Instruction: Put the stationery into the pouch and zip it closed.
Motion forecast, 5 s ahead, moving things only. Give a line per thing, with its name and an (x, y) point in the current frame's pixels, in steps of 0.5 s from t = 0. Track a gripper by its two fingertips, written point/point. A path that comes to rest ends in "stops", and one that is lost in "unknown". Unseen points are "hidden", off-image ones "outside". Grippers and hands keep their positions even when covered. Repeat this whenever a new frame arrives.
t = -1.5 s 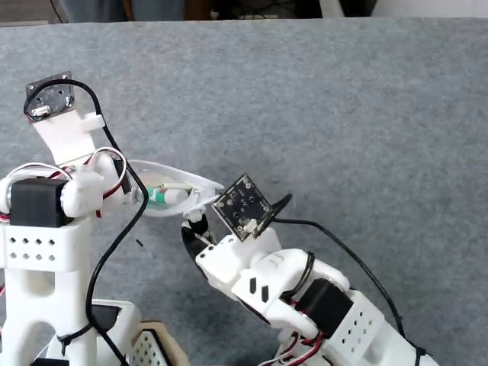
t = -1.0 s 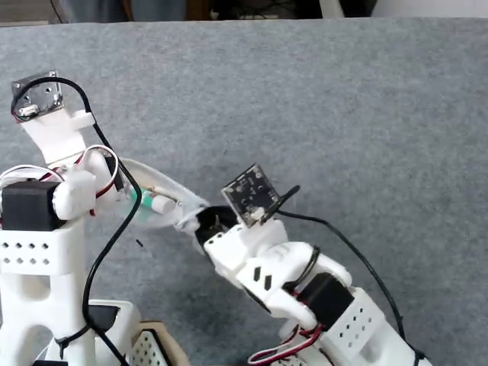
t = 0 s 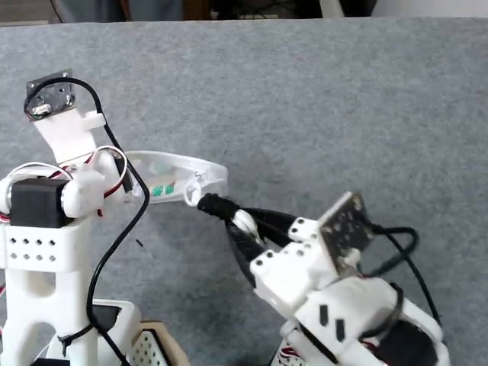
translucent white zipper pouch: (140, 181) (141, 181) (141, 181) (142, 181) (142, 181) (142, 181) (144, 181) (152, 180) (181, 199) (214, 235) (227, 242)
green and white glue stick: (162, 190) (163, 191) (164, 192) (164, 192) (164, 192) (164, 192) (164, 190) (169, 183) (182, 198) (201, 223) (222, 235)
left gripper: (107, 177)/(113, 175) (107, 177)/(113, 175) (107, 177)/(113, 175) (108, 177)/(114, 175) (108, 177)/(114, 175) (108, 177)/(114, 175) (106, 175)/(113, 174) (100, 168)/(129, 164) (90, 164)/(171, 152) (82, 162)/(180, 147) (82, 162)/(181, 147)
right gripper: (226, 220)/(239, 208) (241, 228)/(256, 218) (257, 236)/(273, 228) (267, 242)/(288, 229) (268, 246)/(293, 220) (272, 249)/(293, 229) (274, 252)/(287, 243) (274, 249)/(286, 241) (277, 232)/(292, 224) (289, 204)/(309, 197) (309, 188)/(331, 184)

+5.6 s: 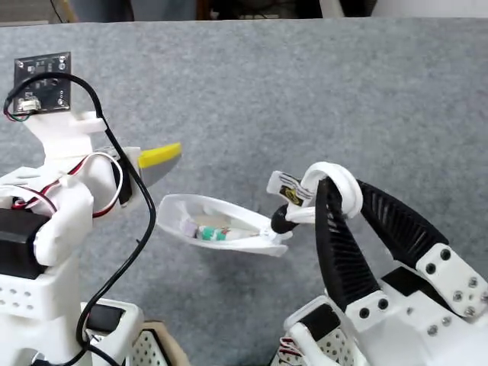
translucent white zipper pouch: (223, 225) (270, 270) (314, 267) (267, 227) (264, 221) (263, 226) (256, 231) (239, 236) (204, 273) (206, 271) (210, 266)
green and white glue stick: (221, 234) (267, 268) (293, 268) (259, 244) (259, 240) (264, 250) (267, 255) hidden hidden (213, 267) (217, 266)
left gripper: (82, 162)/(181, 147) (82, 162)/(181, 147) (84, 164)/(181, 150) (67, 162)/(164, 143) (81, 183)/(160, 186) (74, 182)/(148, 184) (71, 183)/(140, 181) (75, 188)/(139, 178) (72, 194)/(128, 172) (62, 197)/(107, 211) (64, 181)/(102, 222)
right gripper: (326, 179)/(348, 180) (379, 194)/(408, 191) (316, 156)/(334, 138) (262, 56)/(279, 42) (242, 42)/(262, 35) (190, 72)/(211, 65) (145, 104)/(168, 96) (111, 140)/(137, 127) (110, 149)/(137, 135) (116, 141)/(144, 128) (131, 124)/(158, 113)

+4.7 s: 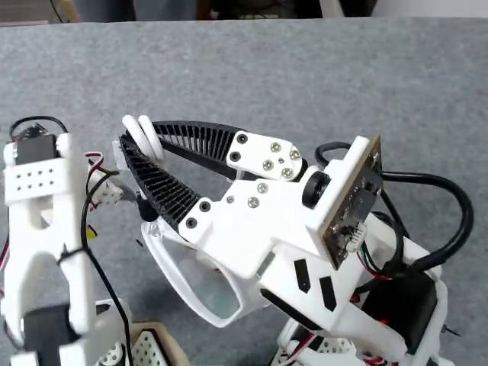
translucent white zipper pouch: (207, 269) (212, 264) (212, 264) (212, 264) (257, 209) (249, 159) (285, 125) (314, 141) (309, 155) (297, 166) (298, 167)
green and white glue stick: (213, 267) (219, 266) (219, 266) (219, 266) hidden (235, 156) (292, 147) hidden hidden hidden hidden
left gripper: (55, 195)/(94, 236) (70, 172)/(108, 213) (79, 196)/(110, 245) (85, 213)/(120, 262) (74, 190)/(130, 214) (73, 189)/(130, 211) (73, 189)/(129, 210) (72, 189)/(129, 210) (102, 190)/(159, 212) (140, 191)/(198, 213) (179, 175)/(238, 195)
right gripper: (120, 136)/(148, 123) (138, 116)/(165, 106) (138, 116)/(165, 106) (138, 115)/(165, 105) (223, 26)/(253, 27) (260, 4)/(284, 5) outside outside outside (271, 0)/(293, 0) (280, 0)/(302, 0)

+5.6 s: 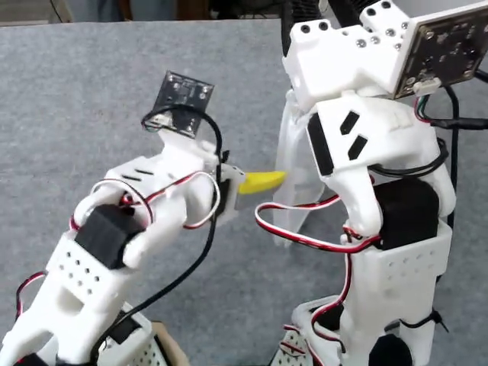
translucent white zipper pouch: (303, 166) (300, 171) (299, 173) (300, 173) (300, 173) (300, 173) (297, 171) (288, 166) (277, 167) (267, 167) (244, 186)
left gripper: (226, 155)/(287, 175) (253, 142)/(312, 167) (270, 133)/(327, 159) (276, 134)/(331, 162) (276, 134)/(331, 162) (280, 127)/(330, 162) (286, 122)/(320, 148) (288, 121)/(297, 126) (270, 131)/(280, 136) (253, 141)/(263, 147) (234, 152)/(247, 159)
right gripper: (299, 0)/(321, 0) (297, 0)/(318, 0) (296, 0)/(317, 0) (297, 0)/(319, 0) (297, 0)/(319, 0) (297, 0)/(319, 0) (299, 0)/(321, 0) (306, 0)/(328, 0) (321, 0)/(341, 0) (336, 0)/(355, 0) (343, 0)/(362, 0)

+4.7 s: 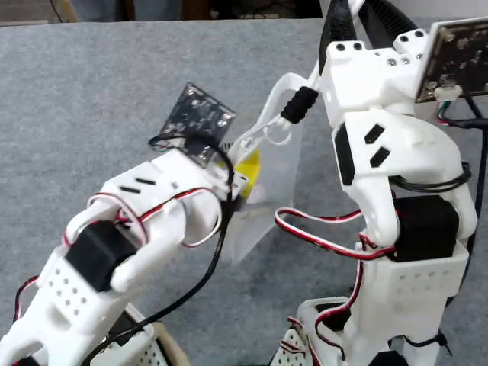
translucent white zipper pouch: (263, 168) (235, 195) (207, 220) (184, 235) (166, 241) (170, 230) (186, 214) (207, 192) (244, 170) (261, 163) (259, 163)
green and white glue stick: hidden hidden hidden hidden (188, 246) (192, 234) (202, 222) (218, 205) (246, 185) (252, 174) (247, 171)
left gripper: (247, 144)/(258, 150) (229, 152)/(243, 159) (217, 152)/(233, 159) (203, 147)/(221, 154) (190, 139)/(208, 145) (173, 143)/(192, 148) (190, 136)/(206, 141) (214, 125)/(227, 129) (205, 122)/(233, 125) (184, 126)/(234, 131) (164, 133)/(223, 139)
right gripper: (341, 0)/(360, 0) (343, 0)/(361, 1) (341, 0)/(358, 3) (337, 7)/(353, 12) (331, 21)/(347, 29) (352, 46)/(365, 55) (365, 41)/(379, 50) (378, 32)/(392, 41) (364, 42)/(383, 49) (342, 59)/(385, 63) (316, 72)/(383, 67)

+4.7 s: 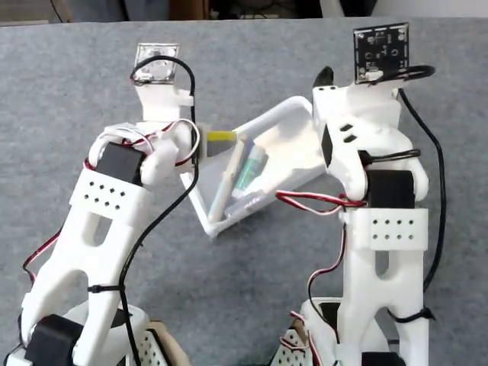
translucent white zipper pouch: (262, 164) (258, 162) (264, 174) stops
left gripper: (178, 130)/(236, 136) (152, 136)/(211, 141) (152, 136)/(212, 142) (143, 148)/(204, 153) (135, 156)/(162, 156) (118, 185)/(134, 185) (103, 214)/(137, 204) (96, 228)/(129, 222) (100, 236)/(126, 234) (105, 241)/(121, 242) (105, 243)/(113, 243)
right gripper: (329, 67)/(389, 69) (304, 75)/(377, 65) (303, 149)/(375, 130) (316, 169)/(390, 153) (319, 175)/(392, 156) (337, 179)/(403, 164) (334, 195)/(392, 183) (343, 199)/(378, 199) (336, 216)/(362, 217) (329, 234)/(347, 233) (328, 241)/(339, 240)

